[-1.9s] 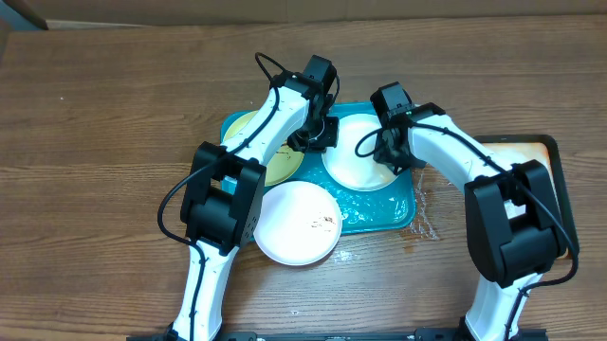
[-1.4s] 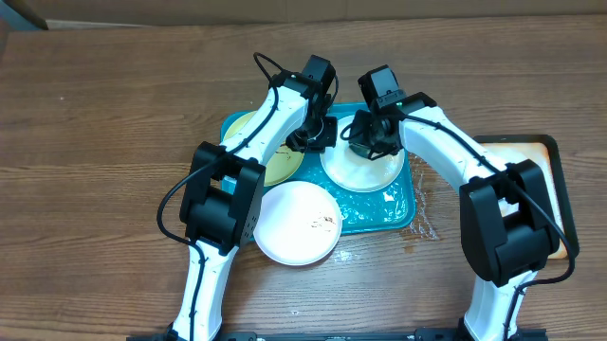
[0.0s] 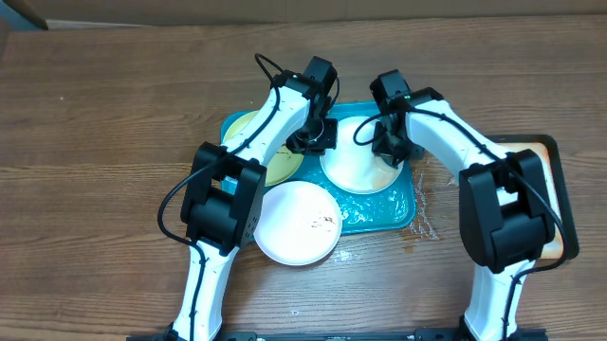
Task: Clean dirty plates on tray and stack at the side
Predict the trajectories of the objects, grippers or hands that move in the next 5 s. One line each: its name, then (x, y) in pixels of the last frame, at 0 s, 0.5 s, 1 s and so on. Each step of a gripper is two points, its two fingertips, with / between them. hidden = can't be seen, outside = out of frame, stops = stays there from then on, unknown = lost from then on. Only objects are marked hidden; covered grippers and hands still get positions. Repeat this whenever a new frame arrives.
white plate: (361, 154) (350, 143) (338, 132) (326, 120) (320, 102) (314, 83) (322, 81) (340, 91) (368, 125) (345, 131) (359, 152)
yellow-green sponge: (388, 159) (426, 151) (464, 143) (503, 135) (506, 154) (509, 172) (511, 179) (513, 179) (514, 179) (505, 176) (442, 153)
robot's left gripper: (321, 153)/(321, 153) (318, 150)/(318, 150) (319, 118)/(319, 118) (291, 110)/(291, 110) (293, 100)/(294, 101) (291, 77)/(291, 77) (314, 65)/(314, 65) (323, 67)/(323, 67) (334, 100)/(334, 100) (313, 118)/(313, 118) (321, 140)/(321, 140)
robot's right gripper: (396, 153)/(397, 153) (371, 132)/(371, 132) (445, 115)/(445, 115) (513, 132)/(513, 132) (522, 156)/(523, 156) (514, 175)/(514, 175) (525, 179)/(525, 179) (523, 178)/(523, 178) (522, 178)/(523, 178) (512, 173)/(512, 174) (436, 154)/(436, 154)

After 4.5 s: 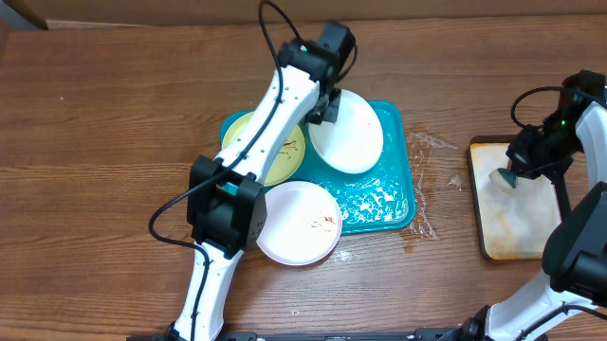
white plate: (345, 131) (359, 152) (359, 151) (360, 151) (363, 152) (365, 152) (365, 152) (367, 153) (371, 153) (375, 153) (377, 153)
yellow plate: (263, 147) (263, 147) (263, 147) (263, 147) (263, 147) (264, 147) (265, 146) (267, 146) (271, 146) (275, 147) (277, 147)
stained pinkish-white plate: (297, 223) (297, 223) (297, 223) (297, 223) (297, 223) (298, 223) (299, 223) (301, 222) (305, 222) (309, 222) (311, 222)
teal tray: (318, 170) (318, 170) (318, 170) (318, 170) (318, 170) (318, 170) (320, 170) (321, 170) (325, 170) (329, 170) (330, 170)
yellow-green sponge: (505, 176) (442, 153) (355, 151) (348, 141) (351, 146) (366, 151) (385, 153) (389, 154) (395, 156) (401, 158) (415, 140)
robot's left gripper: (313, 118)/(313, 118) (321, 140)/(321, 140) (321, 140)/(322, 140) (321, 140)/(322, 140) (321, 141)/(321, 141) (319, 142)/(319, 142) (314, 137)/(335, 141) (321, 144)/(340, 148) (332, 145)/(332, 145) (336, 145)/(336, 145) (337, 146)/(337, 146)
robot's right gripper: (512, 173)/(512, 174) (436, 154)/(436, 154) (353, 151)/(353, 151) (346, 140)/(346, 140) (345, 145)/(345, 145) (373, 151)/(374, 151) (392, 150)/(392, 150) (393, 151)/(393, 151) (403, 153)/(403, 153) (412, 155)/(412, 155) (422, 133)/(422, 133)

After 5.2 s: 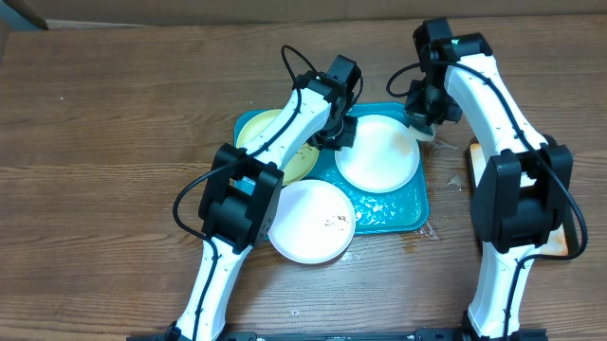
white plate: (377, 153) (369, 149) (346, 109) (358, 106) (348, 72) (352, 73) (354, 79) (354, 81) (362, 110) (249, 61) (158, 81)
yellow-green sponge: (422, 128) (446, 124) (495, 136) (503, 148) (503, 165) stops
robot's left gripper: (337, 146)/(337, 146) (329, 139)/(329, 139) (309, 96)/(310, 96) (338, 94)/(338, 94) (330, 56)/(330, 56) (338, 54)/(338, 54) (335, 61)/(335, 61) (340, 62)/(340, 62) (328, 84)/(329, 84) (197, 67)/(197, 67) (109, 94)/(109, 93)
robot's right gripper: (428, 121)/(429, 121) (455, 118)/(456, 118) (504, 134)/(504, 134) (511, 148)/(511, 148) (510, 165)/(511, 165) stops

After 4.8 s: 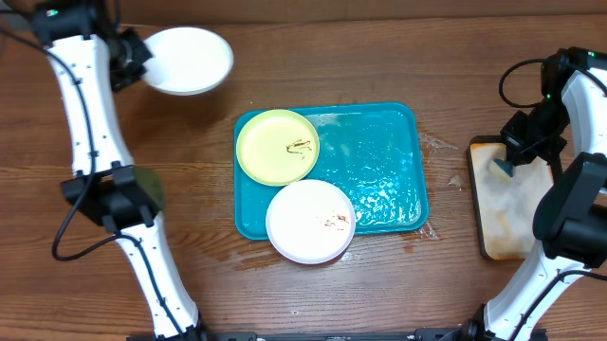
white plate: (186, 61) (117, 111) (105, 135) (88, 154) (81, 157) stops
robot's left gripper: (140, 77)/(140, 77) (81, 133)/(81, 133) (93, 165)/(93, 164) (68, 201)/(71, 195) (62, 186)/(76, 161) (97, 130)/(118, 115) (273, 138)/(294, 140) (255, 142)/(275, 140) (231, 134)/(253, 129) (246, 147)/(265, 143) (248, 146)/(269, 143)

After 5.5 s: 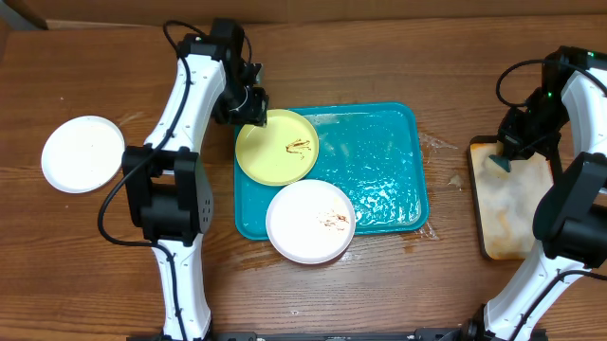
yellow plate: (277, 147) (277, 147) (277, 147) (277, 147) (279, 147) (282, 146) (284, 145) (284, 145) (284, 145) (287, 145) (295, 145)
robot's left gripper: (243, 123)/(265, 124) (231, 120)/(254, 122) (246, 134)/(268, 136) (243, 130)/(265, 132) (225, 123)/(249, 125) (243, 129)/(266, 132) (243, 131)/(265, 135) (243, 121)/(266, 124) (249, 122)/(271, 125) (252, 125)/(273, 128) (264, 138)/(264, 138)

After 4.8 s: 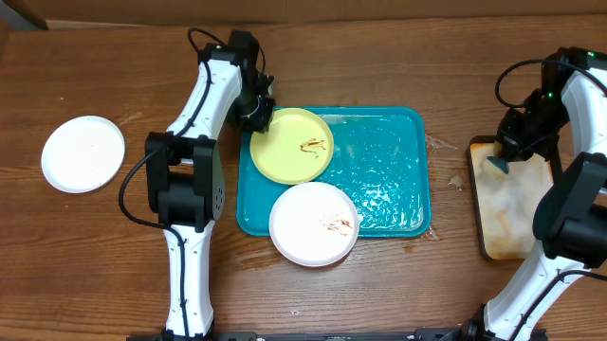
yellow plate: (292, 146) (299, 145) (305, 144) (305, 144) (305, 144) (305, 144) (305, 144) (309, 146) (317, 150) stops
yellow-green sponge: (497, 162) (489, 168) (481, 174) (493, 188) (499, 187) (492, 156) (432, 127) (344, 134) (323, 143) (318, 152) (318, 154)
robot's left gripper: (258, 131)/(267, 132) (267, 138)/(267, 138) (270, 139)/(270, 139) (270, 139)/(270, 139) (270, 139)/(270, 139) (270, 139)/(270, 139) (270, 139)/(270, 139) (269, 144)/(269, 144) (283, 149)/(283, 149) stops
robot's right gripper: (500, 162)/(501, 162) (501, 156)/(501, 156) (484, 178)/(485, 178) (506, 188)/(507, 188) (510, 185)/(510, 185) (524, 156)/(524, 156) (431, 121)/(431, 121) (330, 145)/(330, 145) (302, 140)/(302, 140) (325, 142)/(325, 142) (327, 151)/(327, 151)

